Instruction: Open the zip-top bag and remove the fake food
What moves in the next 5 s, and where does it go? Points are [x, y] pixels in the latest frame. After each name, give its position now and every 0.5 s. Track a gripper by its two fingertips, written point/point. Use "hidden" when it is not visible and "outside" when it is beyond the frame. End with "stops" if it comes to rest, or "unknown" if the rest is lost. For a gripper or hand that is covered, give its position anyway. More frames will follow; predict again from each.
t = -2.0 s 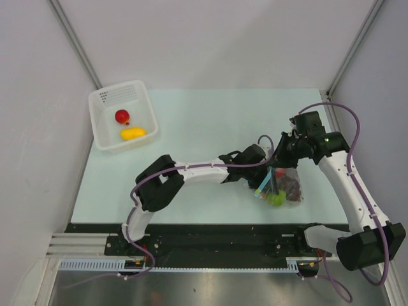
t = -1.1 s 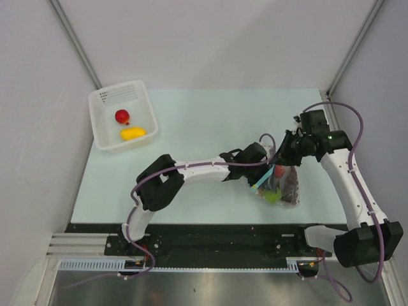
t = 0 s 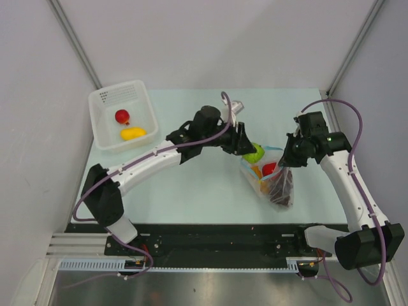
green fake fruit: [254, 153] [179, 101] [137, 103] [136, 122] stops
robot's left gripper: [248, 146]/[254, 149] [171, 100]/[178, 96] [131, 102]/[137, 96] [130, 121]/[136, 115] [127, 123]/[141, 112] [192, 128]/[199, 126] [253, 152]/[254, 152] [253, 172]/[253, 172] [240, 173]/[249, 175] [243, 174]/[252, 176] [249, 173]/[255, 174]
robot's right gripper: [280, 164]/[280, 164] [278, 163]/[278, 163] [275, 159]/[275, 159] [274, 158]/[274, 158] [274, 159]/[274, 159] [271, 161]/[271, 161] [267, 162]/[267, 162] [266, 162]/[266, 162] stops

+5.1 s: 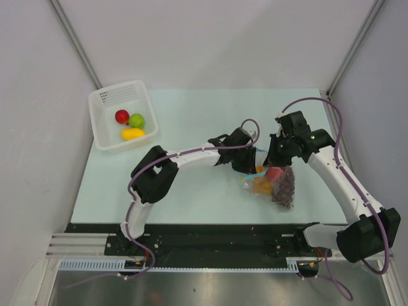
clear zip-top bag: [267, 178] [271, 180] [272, 181] [273, 182] [275, 182] [275, 181] [271, 180] [268, 181] stops
orange fake ginger root: [262, 182] [266, 183] [268, 186] [269, 187] [269, 186] [265, 181] [252, 163] [209, 123] [169, 90] [140, 92] [125, 98]
red fake tomato: [274, 173] [277, 173] [278, 174] [281, 175] [284, 177] [282, 177] [278, 177] [275, 178] stops
purple fake grapes: [284, 188] [287, 189] [288, 190] [290, 191] [291, 193] [288, 193] [281, 194] [280, 193] [280, 193] [279, 191] [278, 190]
robot's left gripper: [250, 173]/[256, 174] [255, 175]/[261, 176] [258, 174]/[265, 175] [258, 179]/[266, 179] [265, 178]/[265, 178] [266, 177]/[266, 177] [253, 159]/[253, 159] [234, 119]/[234, 119] [151, 86]/[151, 86] [116, 93]/[116, 93] [115, 101]/[120, 87]
robot's right gripper: [265, 165]/[265, 165] [265, 166]/[265, 166] [266, 166]/[266, 166] [267, 167]/[267, 167] [268, 167]/[268, 167] [276, 163]/[276, 163] [277, 163]/[277, 163] [268, 164]/[268, 164] [267, 161]/[267, 161] [268, 157]/[268, 157] [268, 154]/[268, 154]

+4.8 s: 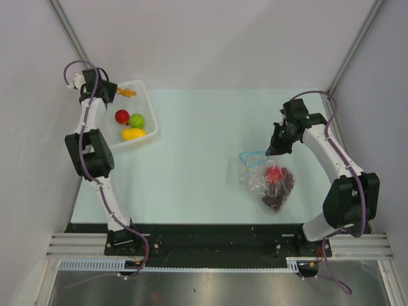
clear zip-top bag: [266, 180] [265, 180] [264, 180] [261, 179] [255, 176] [255, 176] [257, 177] [259, 176] [260, 176] [260, 175] [258, 171]
orange fake ginger root: [124, 92] [127, 105] [129, 110] stops
red fake tomato: [273, 175] [273, 175] [272, 175] [270, 175] [260, 173] [256, 172] [258, 171] [261, 170] [263, 169] [260, 167] [253, 159]
purple fake grapes: [278, 190] [278, 190] [278, 190] [277, 189] [268, 186] [264, 186] [264, 187] stops
red fake pomegranate: [122, 117] [120, 122] stops
robot's left gripper: [114, 94]/[116, 87] [122, 104]/[128, 93] [213, 124]/[216, 123] [253, 165]/[255, 165] [251, 170]/[256, 170] [246, 169]/[258, 170] [246, 168]/[263, 169] [252, 167]/[268, 164] [260, 167]/[269, 165] [252, 167]/[260, 167] [249, 158]/[258, 160]
robot's right gripper: [268, 154]/[268, 154] [266, 156]/[266, 156] [261, 157]/[261, 157] [260, 156]/[260, 156] [250, 155]/[250, 155] [260, 156]/[260, 156] [263, 159]/[263, 159] [263, 161]/[263, 161] [264, 163]/[264, 163] [267, 163]/[267, 163] [271, 163]/[271, 163]

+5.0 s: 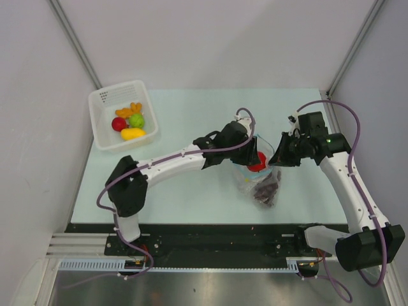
clear zip-top bag: [258, 171] [259, 171] [261, 171] [260, 170] [259, 170] [256, 171] [253, 172] [253, 172] [257, 177] [262, 182] [266, 185]
red fake tomato: [257, 162] [211, 133] [165, 103] [141, 104] [132, 105] hidden [133, 108] [133, 111] stops
robot's left gripper: [249, 159]/[258, 161] [234, 140]/[242, 142] [157, 106]/[163, 100] [126, 108]/[128, 99] [128, 114]/[131, 98] [131, 115]/[140, 100] [216, 155]/[220, 154] [247, 161]/[247, 161] [258, 174]/[260, 175] [263, 189]/[274, 192] [263, 192]/[274, 195]
robot's right gripper: [270, 163]/[270, 163] [276, 163]/[276, 163] [273, 163]/[273, 163] [268, 162]/[268, 162] [268, 161]/[268, 161] [265, 162]/[265, 162] [258, 164]/[258, 164] [256, 162]/[256, 162] [260, 163]/[260, 163] [274, 167]/[274, 167] [276, 170]/[276, 170]

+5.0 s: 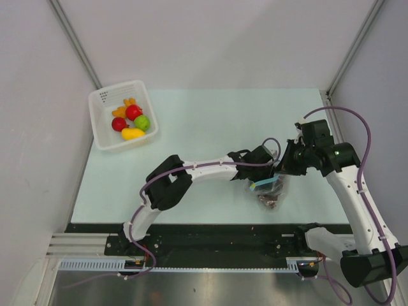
clear zip-top bag: [266, 185] [268, 182] [265, 178] [263, 175] [265, 172] [264, 166] [263, 159] [264, 157] [270, 160] [303, 175] [312, 180]
red fake tomato: [134, 112] [134, 112] [134, 112] [134, 112] [134, 112] [134, 112] [133, 113] [128, 120] [126, 125] hidden hidden
purple fake grapes: [270, 193] [271, 187] [268, 174] [264, 155] [246, 120] [180, 91] [132, 76] [132, 100] [137, 110] hidden hidden
red fake pomegranate: [119, 124] [119, 124] [119, 124] [119, 124] [119, 124] [119, 124] [118, 125] [113, 128] stops
yellow fake mango: [133, 133] [133, 133] [133, 133] [133, 133] hidden hidden [132, 133] [131, 135] [126, 138] stops
robot's left gripper: [263, 192]/[274, 195] [266, 186]/[266, 186] [274, 164]/[274, 164] [274, 152]/[274, 152] [240, 94]/[240, 94] [159, 59]/[159, 59] [125, 63]/[125, 63] [123, 94]/[123, 94] [121, 111]/[129, 97] [157, 109]/[170, 99] [203, 127]/[218, 123]
robot's right gripper: [276, 170]/[276, 170] [277, 173]/[277, 173] [274, 176]/[274, 176] [280, 174]/[280, 174] [284, 172]/[284, 172] [280, 169]/[280, 169] [281, 158]/[281, 158] [283, 155]/[283, 155] [287, 158]/[287, 158] [316, 169]/[316, 169] [312, 162]/[314, 163]

